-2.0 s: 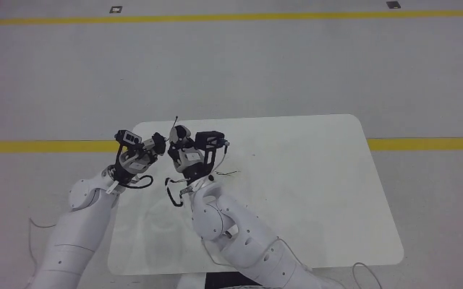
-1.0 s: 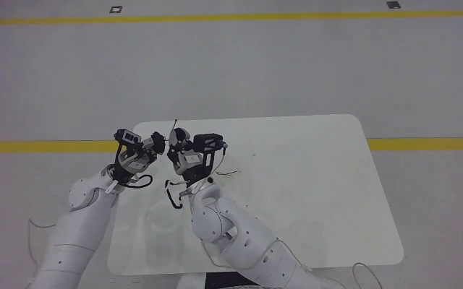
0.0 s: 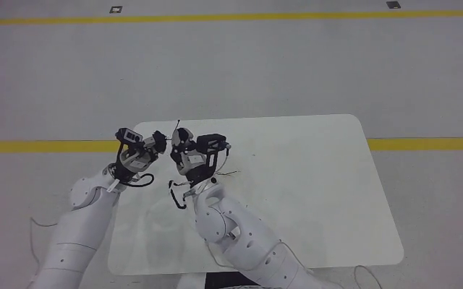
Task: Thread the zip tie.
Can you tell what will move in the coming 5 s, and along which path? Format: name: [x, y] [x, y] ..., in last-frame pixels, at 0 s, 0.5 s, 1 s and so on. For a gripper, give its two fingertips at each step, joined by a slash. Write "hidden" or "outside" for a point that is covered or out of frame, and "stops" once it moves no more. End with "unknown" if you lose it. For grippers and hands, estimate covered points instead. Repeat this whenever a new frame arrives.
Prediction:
black zip tie: [174, 134] [170, 122] [157, 108] [150, 104] [154, 107] [156, 107] [156, 106] [157, 108] stops
black zip tie: [158, 140] [155, 133] [146, 126] [142, 125] [146, 128] [148, 129] stops
robot's left gripper: [164, 135]/[164, 135] [160, 129]/[160, 129] [158, 126]/[157, 126] [147, 124]/[147, 123] [153, 125]/[153, 124] stops
robot's right gripper: [174, 129]/[174, 129] [164, 135]/[203, 129] [164, 139]/[209, 126] [153, 148]/[203, 119] [150, 146]/[198, 115] [156, 141]/[203, 112] [160, 137]/[201, 109] [156, 132]/[174, 119] [155, 133]/[168, 123] [156, 129]/[164, 123] [161, 125]/[161, 125]

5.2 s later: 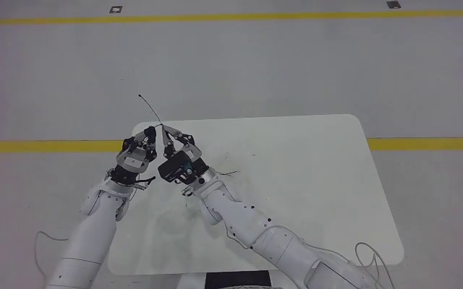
black zip tie: [154, 111] [161, 124] [168, 133] [173, 137] [165, 137] [165, 137] [166, 137] [170, 139] [175, 141] [184, 149] [181, 143]
black zip tie: [149, 131] [150, 131] [150, 131] [150, 132] [149, 131] [149, 131] [150, 131] [155, 132] [159, 134] [170, 140] [167, 134]
robot's left gripper: [155, 127]/[154, 127] [155, 127]/[154, 127] [155, 127]/[154, 127] [155, 127]/[154, 127] [155, 127]/[154, 127] [155, 127]/[154, 127] [155, 127]/[154, 127] [155, 127]/[154, 127] [155, 127]/[155, 127] [174, 137]/[174, 137] [172, 131]/[172, 130]
robot's right gripper: [162, 125]/[162, 125] [164, 129]/[164, 129] [173, 136]/[173, 135] [178, 140]/[178, 140] [183, 138]/[185, 136] [176, 149]/[215, 121] [206, 127]/[251, 105] [224, 118]/[272, 95] [242, 120]/[292, 93] stops

